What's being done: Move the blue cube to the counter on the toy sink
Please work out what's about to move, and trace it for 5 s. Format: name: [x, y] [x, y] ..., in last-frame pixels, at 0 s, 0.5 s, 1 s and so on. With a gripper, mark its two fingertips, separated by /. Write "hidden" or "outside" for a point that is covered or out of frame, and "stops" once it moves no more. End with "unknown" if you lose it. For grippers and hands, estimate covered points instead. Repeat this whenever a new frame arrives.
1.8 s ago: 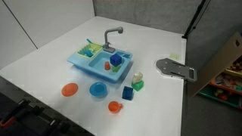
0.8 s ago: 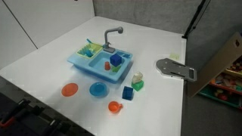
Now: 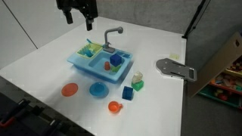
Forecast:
dark blue cube: [116, 60] [116, 60] [116, 60] [116, 60] [116, 60] [116, 60] [116, 60] [116, 60] [107, 57] [98, 54] [90, 53]
gripper: [89, 31]/[71, 25] [98, 37]/[85, 32] [108, 44]/[96, 39] [110, 45]/[98, 40] [115, 51]/[104, 46] [119, 55]/[108, 50] [122, 59]/[112, 54] [119, 62]/[112, 59] [117, 54]/[112, 51] [104, 52]/[98, 49] [94, 55]/[87, 53]

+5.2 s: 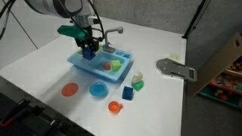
dark blue cube: [88, 53] [84, 53] [80, 54] [77, 53] [74, 53] [74, 54] stops
gripper: [93, 56]/[86, 54] [88, 56]/[81, 54] [84, 56]/[78, 55] [83, 56]/[76, 55] [78, 55]/[71, 54] [79, 55]/[72, 55] [81, 55]/[69, 54] [79, 51]/[65, 49] [83, 43]/[68, 40] [85, 31]/[69, 29] [76, 12]/[56, 10]

